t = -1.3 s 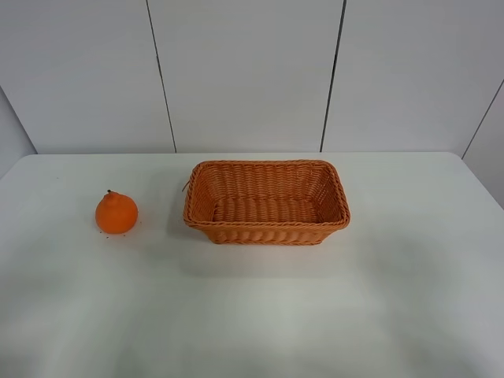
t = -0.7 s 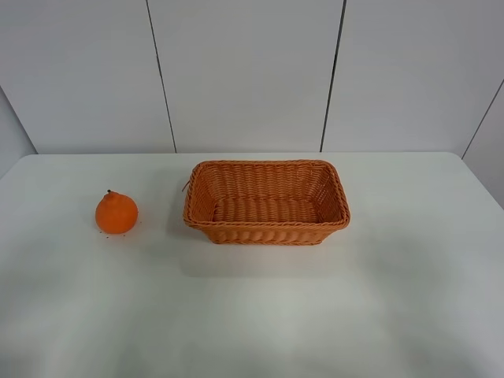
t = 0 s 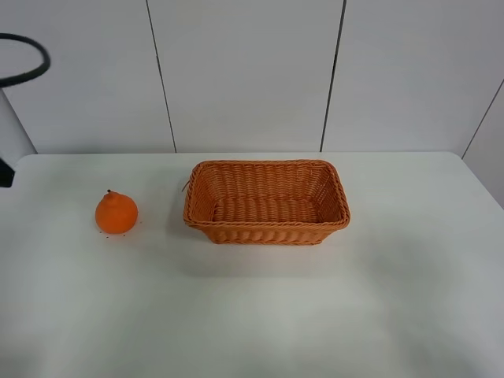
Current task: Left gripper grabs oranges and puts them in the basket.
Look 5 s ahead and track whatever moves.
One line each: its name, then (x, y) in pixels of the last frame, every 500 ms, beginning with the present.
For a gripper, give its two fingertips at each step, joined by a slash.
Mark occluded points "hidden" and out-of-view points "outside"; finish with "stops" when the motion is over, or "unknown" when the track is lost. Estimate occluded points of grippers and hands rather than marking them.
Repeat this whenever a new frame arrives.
orange with stem: (117, 213) (117, 213) (118, 214) (118, 214) (103, 171) (116, 120) (232, 160) (257, 187) (264, 209) (263, 206) (262, 206)
black robot gripper: (0, 191)/(9, 187) (34, 167)/(83, 162) (87, 190)/(124, 185) (99, 211)/(130, 212) (87, 160)/(110, 168) (98, 109)/(124, 118) (219, 149)/(239, 160) (243, 177)/(270, 188) (248, 198)/(284, 210) (232, 154)/(269, 167) (169, 140)/(204, 147)

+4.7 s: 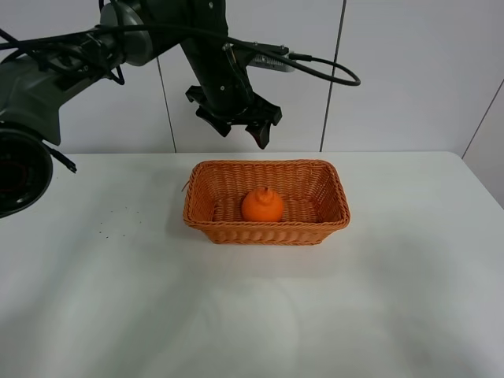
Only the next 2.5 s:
black robot gripper: (224, 136)/(262, 149) (139, 142)/(174, 146) (91, 146)/(128, 146) (71, 155)/(112, 153) (5, 213)/(61, 212) (0, 327)/(4, 324)

